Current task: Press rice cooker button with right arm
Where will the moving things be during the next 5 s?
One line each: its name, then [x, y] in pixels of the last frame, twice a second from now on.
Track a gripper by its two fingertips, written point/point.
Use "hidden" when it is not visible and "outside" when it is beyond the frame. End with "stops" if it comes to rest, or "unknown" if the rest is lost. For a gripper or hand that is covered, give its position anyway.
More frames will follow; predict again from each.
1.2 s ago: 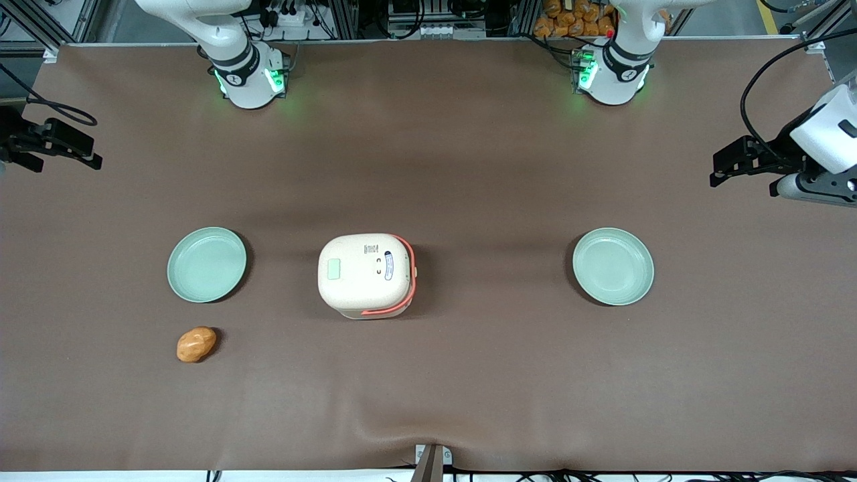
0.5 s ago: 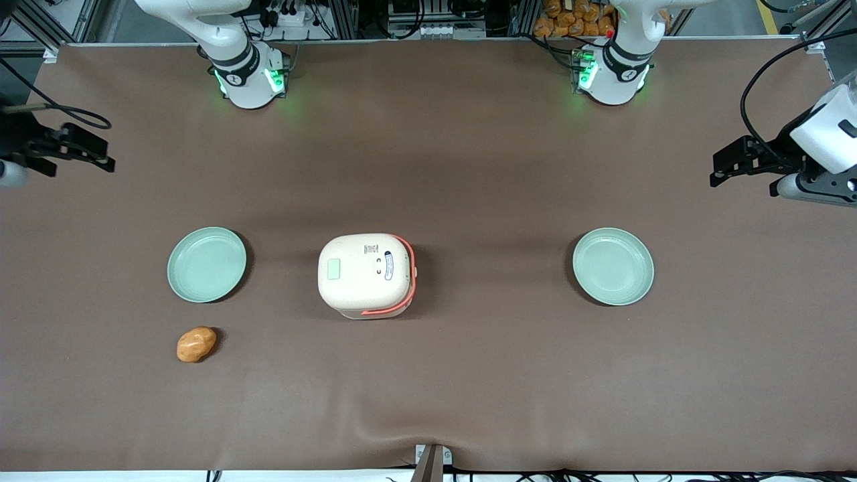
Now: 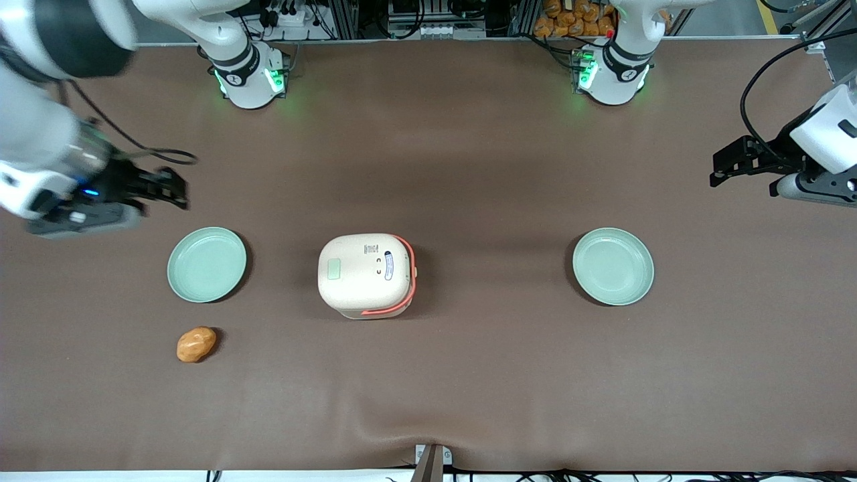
gripper: [145, 211]/[186, 204] [245, 238]/[268, 235] [295, 252]/[303, 251] [319, 267]/[326, 266] [325, 273]/[332, 272] [327, 273]/[332, 272] [330, 273]/[331, 273] [335, 272]/[335, 272] [335, 272]/[336, 272] [325, 274]/[330, 273] [232, 235]/[273, 233]

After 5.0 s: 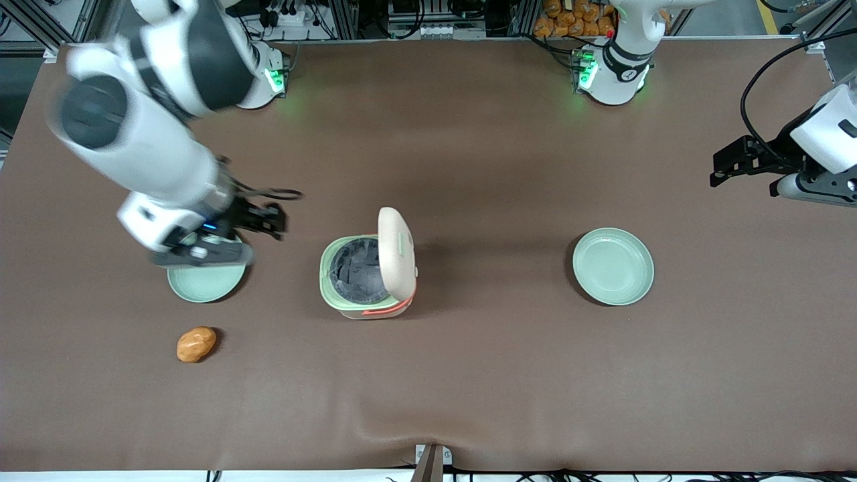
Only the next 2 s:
gripper: [239, 237]/[278, 235] [101, 178]/[157, 176] [30, 164]/[87, 161] [44, 145]/[98, 141] [46, 147]/[100, 142]

